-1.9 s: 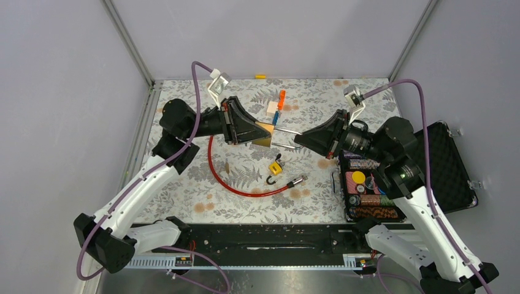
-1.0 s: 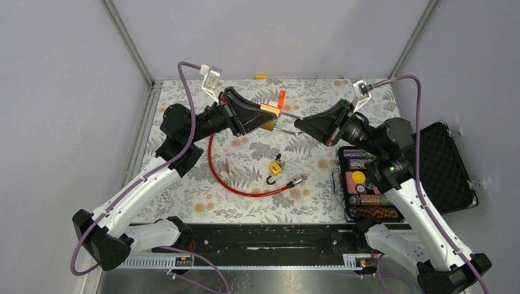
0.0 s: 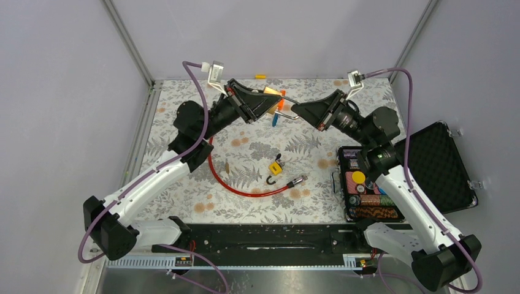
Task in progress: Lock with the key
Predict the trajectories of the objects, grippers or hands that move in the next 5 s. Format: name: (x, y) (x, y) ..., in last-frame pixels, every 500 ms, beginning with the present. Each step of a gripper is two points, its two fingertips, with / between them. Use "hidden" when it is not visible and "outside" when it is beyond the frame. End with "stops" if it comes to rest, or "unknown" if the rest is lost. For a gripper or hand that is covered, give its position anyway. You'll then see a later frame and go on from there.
brass padlock: (279, 104) (281, 119) (284, 138) (282, 148) (279, 142) (276, 108) (271, 93) (273, 93) (264, 87) (240, 78) (269, 85)
silver keys: hidden (264, 118) (267, 138) (265, 157) (263, 162) (267, 138) (269, 122) (270, 120) (268, 122) (267, 137) (296, 123)
robot's left gripper: (285, 99)/(286, 101) (272, 124)/(278, 128) (259, 128)/(269, 142) (284, 151)/(286, 162) (287, 154)/(287, 157) (282, 109)/(284, 111) (279, 89)/(280, 91) (281, 91)/(282, 93) (278, 87)/(279, 89) (249, 72)/(249, 75) (275, 77)/(276, 77)
robot's right gripper: (289, 107)/(289, 107) (293, 124)/(293, 124) (300, 133)/(300, 133) (296, 149)/(296, 149) (291, 148)/(298, 136) (293, 128)/(300, 120) (278, 127)/(281, 112) (269, 117)/(269, 113) (265, 114)/(265, 114) (267, 143)/(267, 143) (295, 119)/(295, 119)

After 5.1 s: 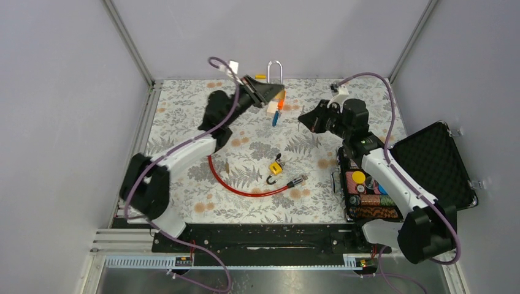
brass padlock: (275, 87) (300, 122) (297, 136) (293, 141) (292, 142) (292, 142) (292, 142) hidden hidden hidden hidden
silver keys: (301, 120) (310, 136) (310, 145) (307, 142) (307, 142) (307, 142) (307, 142) hidden hidden (307, 142) (307, 142)
robot's left gripper: (281, 86)/(283, 85) (303, 121)/(305, 120) (301, 135)/(305, 131) (295, 138)/(307, 128) (285, 139)/(302, 127) (271, 145)/(290, 137) (250, 149)/(271, 142) (225, 149)/(247, 143) (207, 152)/(229, 143) stops
robot's right gripper: (300, 118)/(300, 118) (312, 131)/(312, 131) (312, 140)/(312, 140) (307, 134)/(317, 140) (309, 129)/(325, 137) (311, 137)/(328, 146) (294, 150)/(312, 157) (271, 149)/(289, 157) (262, 150)/(279, 156) (270, 148)/(286, 156) (273, 164)/(286, 175)

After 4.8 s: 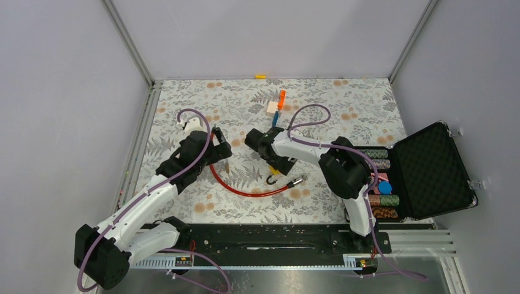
yellow padlock: (275, 171) (276, 170) (278, 150) (272, 155) (267, 153) (265, 150) (265, 148) (256, 142) (253, 139) (249, 135) (251, 152)
keys with black head: hidden hidden hidden (271, 141) (269, 138) (269, 136) (269, 135) (259, 133) hidden hidden hidden
robot's left gripper: (206, 153)/(229, 145) (205, 153)/(227, 145) (214, 148)/(235, 142) (245, 145)/(260, 152) (254, 154)/(271, 158) (258, 151)/(269, 150) (266, 149)/(271, 149) (255, 146)/(260, 145) (250, 141)/(255, 138) (248, 140)/(252, 137) (248, 138)/(252, 135)
robot's right gripper: (273, 160)/(288, 170) (274, 165)/(282, 172) (268, 142)/(281, 145) (270, 151)/(278, 160) (263, 145)/(268, 157) (262, 142)/(265, 154) (265, 141)/(267, 153) (278, 134)/(288, 149) (245, 156)/(261, 148) (242, 152)/(247, 148) (243, 148)/(246, 146)

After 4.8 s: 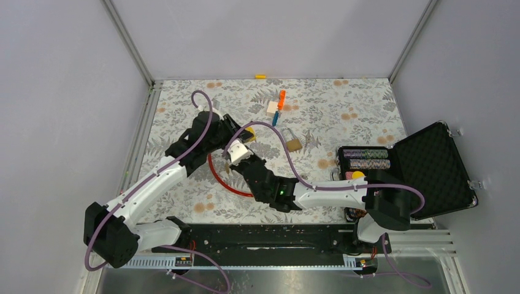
yellow padlock: (249, 133) (254, 183) (251, 218) (241, 236) (241, 236) (241, 236) (244, 232) (252, 215) (273, 164) (278, 145) (275, 140)
keys with black head: hidden (253, 218) (244, 228) (230, 245) (230, 245) (230, 245) (234, 242) (248, 228) (269, 175) (271, 156) (260, 168)
robot's left gripper: (248, 138)/(252, 135) (242, 139)/(254, 129) (229, 135)/(245, 123) (212, 146)/(231, 134) (202, 146)/(221, 134) (200, 151)/(218, 139) (200, 154)/(219, 142) (201, 154)/(220, 144) (230, 142)/(246, 142) (268, 138)/(282, 158) (275, 137)/(283, 146)
robot's right gripper: (242, 147)/(245, 145) (248, 146)/(250, 144) (259, 140)/(259, 140) (252, 185)/(262, 182) (242, 225)/(252, 225) (241, 226)/(250, 228) (244, 224)/(247, 224) (256, 201)/(256, 201) (280, 149)/(280, 149) (288, 130)/(288, 130) (284, 129)/(284, 129)

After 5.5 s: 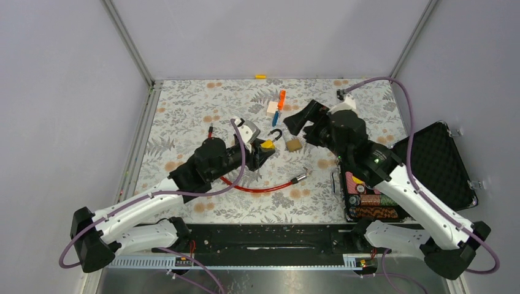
yellow padlock: (269, 143) (272, 156) (273, 165) (274, 168) (275, 164) (275, 165) (275, 165) (275, 162) (275, 159) (277, 152) (277, 151)
robot's left gripper: (269, 143)/(274, 149) (272, 156)/(275, 163) (276, 167)/(277, 175) (275, 167)/(277, 176) (277, 163)/(278, 171) (278, 164)/(278, 172) (277, 164)/(278, 172) (277, 164)/(278, 171) (278, 160)/(279, 167) (278, 142)/(279, 168) (282, 144)/(280, 158)
robot's right gripper: (285, 120)/(303, 127) (279, 155)/(287, 133) (283, 172)/(282, 162) (283, 166)/(283, 166) (286, 180)/(287, 162) (284, 171)/(287, 154) (286, 166)/(286, 166) (283, 164)/(283, 164) (283, 158)/(283, 158) (289, 154)/(289, 154) (288, 153)/(288, 153)

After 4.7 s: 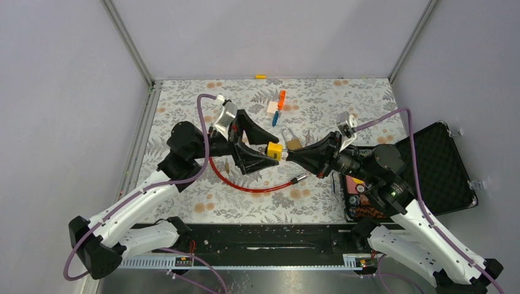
yellow padlock: (277, 152) (276, 150) (273, 145) (271, 143) (270, 139) (271, 136) (271, 130) (270, 127) (269, 125) (270, 129) (272, 134)
keys with black head: (263, 151) hidden hidden hidden hidden (253, 148) (254, 143) (255, 141) (257, 140) (259, 144) (262, 150)
robot's left gripper: (279, 141)/(279, 160) (280, 146)/(278, 156) (276, 142)/(275, 148) (272, 140)/(271, 145) (272, 138)/(271, 143) (277, 136)/(276, 140) (275, 128)/(276, 132) (273, 128)/(273, 129) (273, 122)/(272, 122) (261, 124)/(263, 132) (261, 138)/(262, 142)
robot's right gripper: (288, 153)/(288, 153) (288, 153)/(288, 153) (284, 150)/(288, 140) (286, 147)/(287, 144) (281, 143)/(281, 143) (279, 137)/(279, 137) (279, 129)/(279, 129) (275, 130)/(279, 127) (276, 120)/(276, 120) (278, 125)/(278, 125) (280, 129)/(280, 129)

